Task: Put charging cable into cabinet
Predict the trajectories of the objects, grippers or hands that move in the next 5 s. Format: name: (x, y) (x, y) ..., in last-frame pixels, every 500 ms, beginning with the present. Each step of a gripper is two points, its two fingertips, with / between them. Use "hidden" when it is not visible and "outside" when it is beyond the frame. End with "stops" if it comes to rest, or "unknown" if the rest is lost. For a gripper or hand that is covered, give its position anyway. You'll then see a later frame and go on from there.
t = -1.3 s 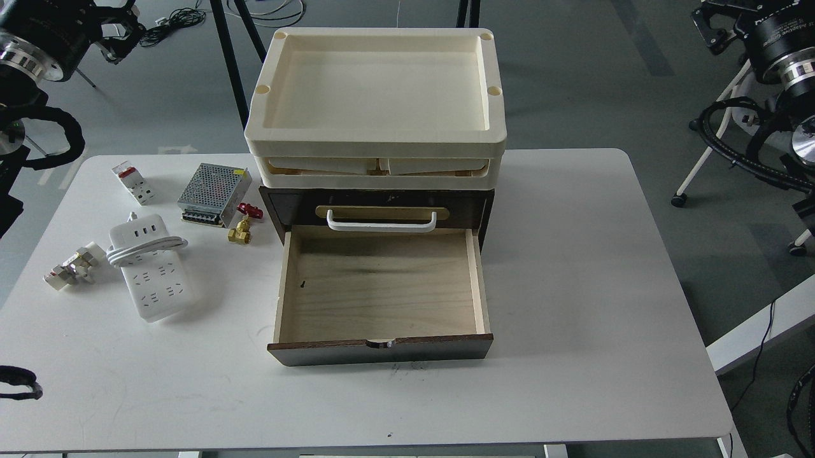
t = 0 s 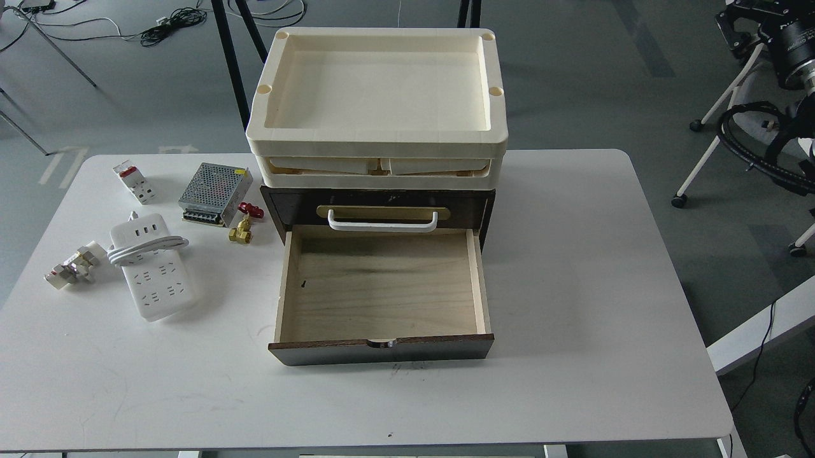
white power strip with coiled cable: (152, 266) (152, 266) (152, 266) (152, 266) (152, 266) (152, 266) (152, 266) (152, 266) (158, 262) (148, 240) (117, 237)
robot's left gripper: outside outside (102, 227)/(51, 194) (170, 248)/(130, 217) (179, 249)/(143, 224) (167, 250)/(134, 226) (159, 250)/(128, 228) (152, 250)/(134, 236) (147, 241)/(146, 240) (138, 216)/(138, 216) (78, 198)/(78, 198)
robot's right gripper: outside outside outside outside outside/(779, 4) outside/(779, 8) outside/(779, 11) outside/(794, 13) outside/(795, 15) outside/(803, 15) outside/(814, 6)

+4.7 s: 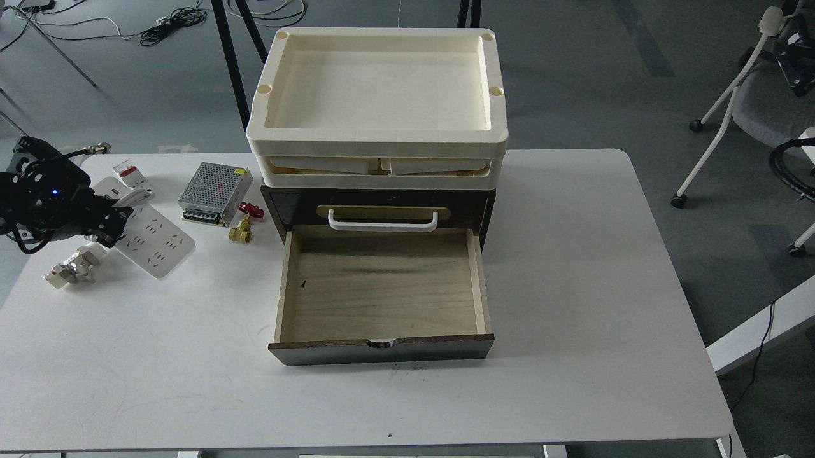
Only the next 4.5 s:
white power strip with coiled cable: (139, 228) (104, 243) (228, 296) (321, 280) (364, 271) (360, 290) (365, 285) (371, 284) (376, 289) (381, 294)
robot's left gripper: (118, 201)/(118, 201) (78, 210)/(78, 210) (191, 259)/(191, 259) (330, 244)/(330, 244) (333, 254)/(333, 254) (330, 273)/(330, 273) (338, 267)/(333, 270) (341, 257)/(332, 264) (305, 234)/(290, 257) (38, 67)/(71, 120)
robot's right gripper: outside/(807, 13) outside outside outside outside outside outside outside outside outside

